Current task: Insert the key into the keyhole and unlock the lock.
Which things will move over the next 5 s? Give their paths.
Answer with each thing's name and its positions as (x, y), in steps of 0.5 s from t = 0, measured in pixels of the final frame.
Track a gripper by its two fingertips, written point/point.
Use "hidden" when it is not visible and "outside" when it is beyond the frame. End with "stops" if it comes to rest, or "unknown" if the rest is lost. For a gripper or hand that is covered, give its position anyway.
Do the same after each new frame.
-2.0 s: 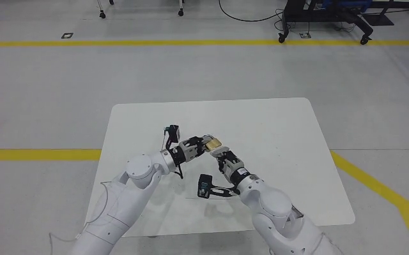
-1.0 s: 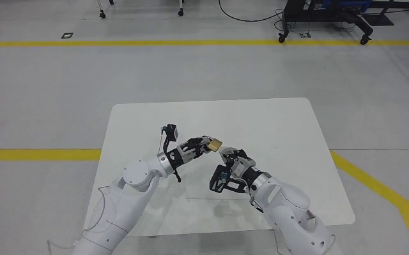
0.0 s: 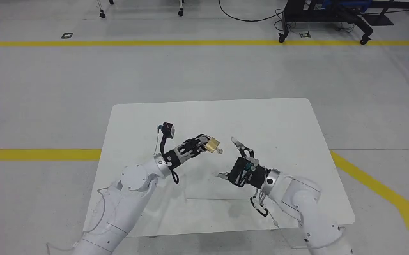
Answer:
robot's left gripper: (209, 137)/(209, 137) (213, 139)/(213, 139) (210, 139)/(210, 139) (213, 140)/(213, 140) (213, 141)/(213, 141) (213, 139)/(213, 139) (210, 136)/(210, 136) (217, 142)/(217, 141) stops
robot's right gripper: (213, 177)/(233, 138) (222, 169)/(227, 150) (225, 175)/(237, 143) (217, 165)/(221, 152) (220, 157)/(220, 157) (220, 169)/(227, 147) (236, 171)/(243, 141) (219, 171)/(219, 170) (221, 167)/(221, 167) (221, 161)/(221, 161) (237, 145)/(237, 143)

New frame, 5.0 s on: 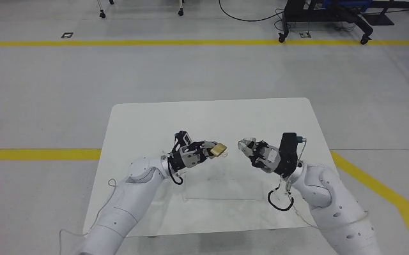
robot's right gripper: (237, 145)/(237, 143) (229, 165)/(254, 131) (235, 162)/(254, 126) (250, 152)/(248, 142) (250, 152)/(250, 141) (263, 131)/(253, 133) (263, 131)/(253, 133) (254, 146)/(243, 143) (237, 149)/(230, 147) (229, 151)/(225, 147) (228, 147)/(228, 146)

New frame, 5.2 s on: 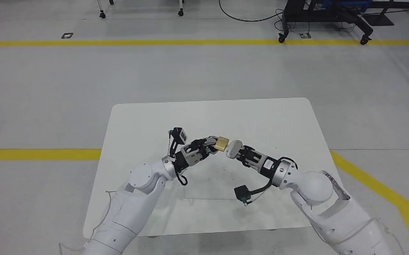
brass padlock: (219, 143) (219, 144) (219, 145) (220, 146) (220, 147) (220, 150) (219, 150) (219, 151) (220, 152) (219, 151) (212, 153)
small silver key: (228, 148) (228, 149) (229, 150) (229, 151) (229, 152) (229, 156) (229, 157) (230, 157) (231, 156) (230, 154) (222, 156)
robot's left gripper: (218, 139)/(218, 138) (219, 141)/(219, 140) (219, 141)/(219, 141) (219, 142)/(219, 142) (221, 144)/(220, 144) (221, 146)/(221, 146) (219, 145)/(219, 145) (220, 146)/(220, 146) (219, 148)/(219, 148) (217, 147)/(217, 147) (208, 144)/(209, 144)
robot's right gripper: (228, 148)/(228, 147) (226, 149)/(226, 149) (231, 152)/(227, 144) (230, 149)/(230, 149) (229, 149)/(229, 149) (228, 156)/(228, 155) (226, 160)/(226, 160) (226, 159)/(227, 159) (231, 159)/(231, 159) (233, 158)/(235, 152) (240, 169)/(253, 130)

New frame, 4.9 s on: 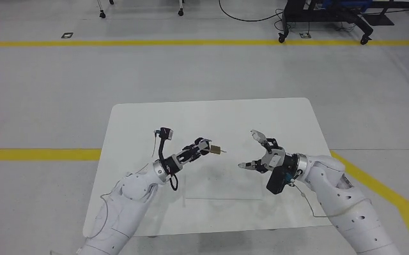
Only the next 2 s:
brass padlock: (212, 149) (212, 168) (213, 172) stops
small silver key: (222, 151) (221, 172) (221, 177) stops
robot's left gripper: (209, 142)/(209, 142) (211, 163)/(211, 163) (209, 166)/(219, 161) (183, 148)/(198, 151) (141, 132)/(155, 132)
robot's right gripper: (239, 168)/(252, 131) (240, 169)/(254, 130) (240, 170)/(254, 130) (240, 169)/(254, 130) (262, 151)/(285, 114)

